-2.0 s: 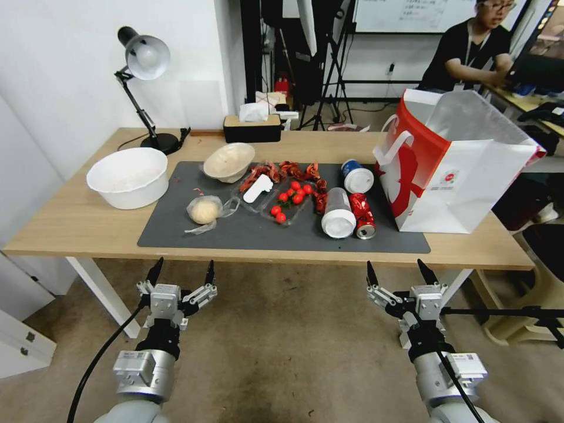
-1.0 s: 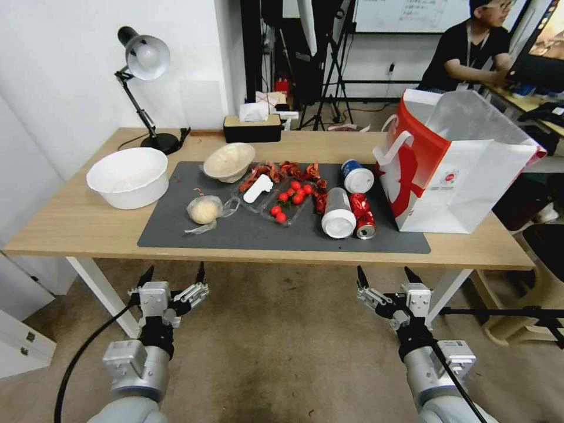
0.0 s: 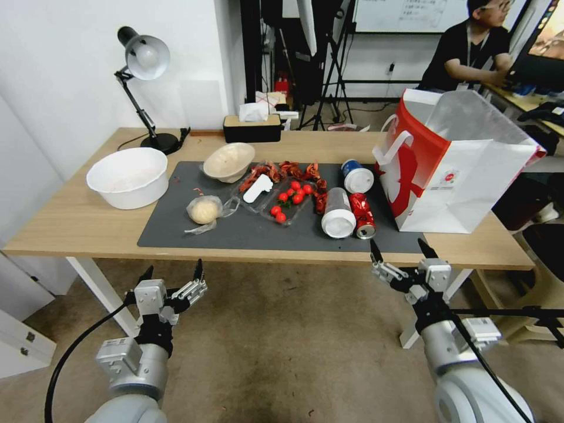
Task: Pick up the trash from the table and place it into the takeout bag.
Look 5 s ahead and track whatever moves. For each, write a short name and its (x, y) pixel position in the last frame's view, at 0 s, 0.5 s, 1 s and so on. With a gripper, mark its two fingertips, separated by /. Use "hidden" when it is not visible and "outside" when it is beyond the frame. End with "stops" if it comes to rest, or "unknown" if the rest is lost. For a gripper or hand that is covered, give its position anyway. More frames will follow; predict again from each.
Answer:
crushed red soda can: (361, 215) (361, 215) (361, 215) (362, 215) (362, 215) (362, 215) (364, 214) (363, 214) (364, 212) (373, 185) (421, 137)
robot's right gripper: (418, 235)/(372, 236) (418, 206)/(375, 208) (411, 210)/(371, 212) (398, 216)/(361, 220) (396, 218)/(359, 222) (395, 220)/(358, 224) (392, 219)/(357, 224) (381, 220)/(352, 225) (376, 220)/(358, 222) (387, 191)/(366, 196) (434, 122)/(410, 125)

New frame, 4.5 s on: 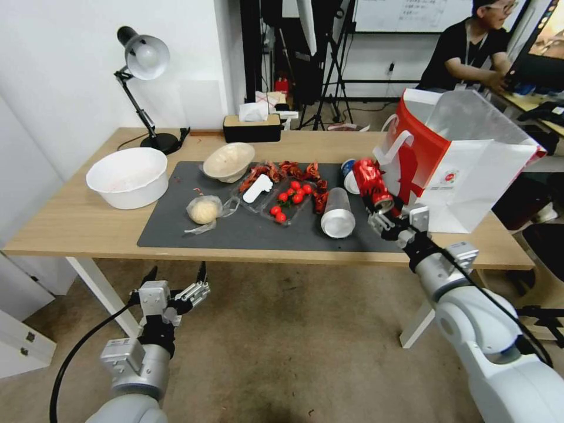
crushed red soda can: (373, 185) (421, 137) (470, 90) hidden hidden hidden hidden hidden hidden hidden hidden
robot's right gripper: (387, 191)/(366, 196) (434, 122)/(410, 125) (489, 97)/(465, 92) (506, 108)/(463, 99) (488, 109)/(442, 102) (459, 147)/(413, 147) (452, 217)/(407, 216) (446, 235)/(401, 234) (436, 253)/(393, 252) (410, 258)/(371, 257) (367, 212)/(329, 213)

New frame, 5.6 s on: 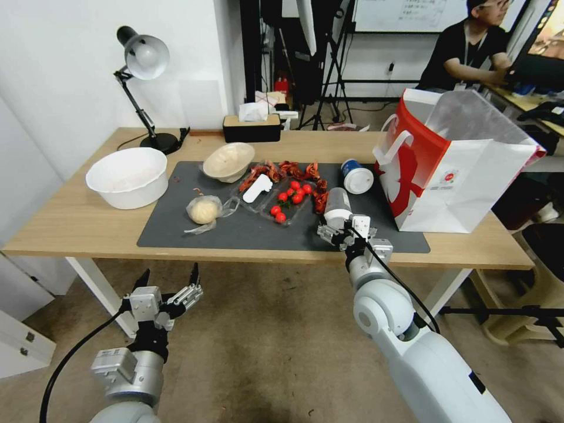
clear plastic cup with white lid: (338, 211) (343, 212) (363, 181) (420, 124) (472, 79) hidden hidden hidden hidden hidden hidden
robot's right gripper: (358, 216)/(322, 214) (352, 218)/(323, 216) (356, 219)/(330, 217) (411, 131)/(377, 135) (496, 92)/(456, 90) (496, 104)/(446, 100) (473, 108)/(423, 107) (457, 152)/(408, 156) (427, 247)/(384, 247) (419, 265)/(377, 264) (405, 252)/(365, 253)

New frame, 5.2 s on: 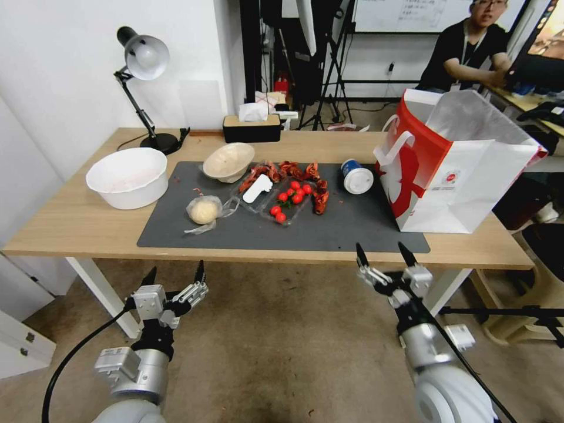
robot's right gripper: (398, 243)/(358, 244) (367, 212)/(329, 217) (365, 192)/(326, 195) (366, 185)/(329, 186) (371, 174)/(334, 175) (374, 164)/(338, 165) (374, 165)/(339, 166) (376, 168)/(342, 169) (374, 172)/(341, 173) stops

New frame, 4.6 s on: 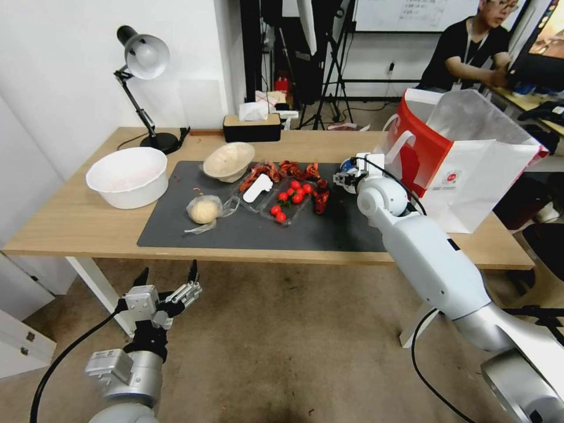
blue paper cup with white lid: (355, 176) (355, 176) (358, 168) (377, 129) (395, 90) (425, 61) hidden hidden hidden hidden hidden
robot's right gripper: (370, 171)/(338, 172) (369, 174)/(342, 174) (366, 176)/(346, 176) (378, 145)/(356, 146) (415, 83)/(387, 86) (473, 61)/(441, 61) (515, 81)/(461, 79) (488, 88)/(436, 87) (461, 133)/(412, 134) (459, 213)/(411, 211) (442, 266)/(397, 261)

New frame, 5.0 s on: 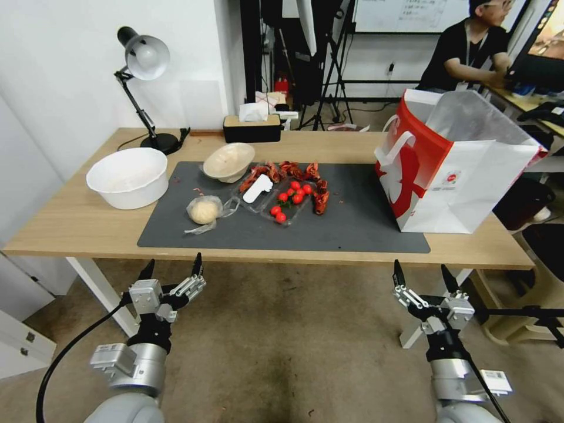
bun in clear plastic bag: (206, 211) (206, 211) (206, 211) (206, 211) (206, 211) (207, 211) (206, 209) (207, 207) (210, 194) (236, 174) (277, 153)
robot's left gripper: (156, 261)/(200, 255) (157, 260)/(201, 254) (151, 240)/(195, 236) (146, 205)/(185, 203) (172, 196)/(207, 200) (192, 199)/(224, 206) (189, 201)/(220, 206) (197, 206)/(212, 208) (203, 204)/(205, 204) (218, 176)/(220, 177) (263, 168)/(264, 170)
robot's right gripper: (442, 266)/(397, 261) (438, 264)/(393, 261) (435, 262)/(390, 259) (424, 259)/(379, 259) (415, 260)/(372, 261) (417, 264)/(374, 265) (420, 266)/(377, 266) (421, 266)/(378, 266) (421, 268)/(378, 267) (423, 267)/(380, 266) (426, 267)/(382, 266)

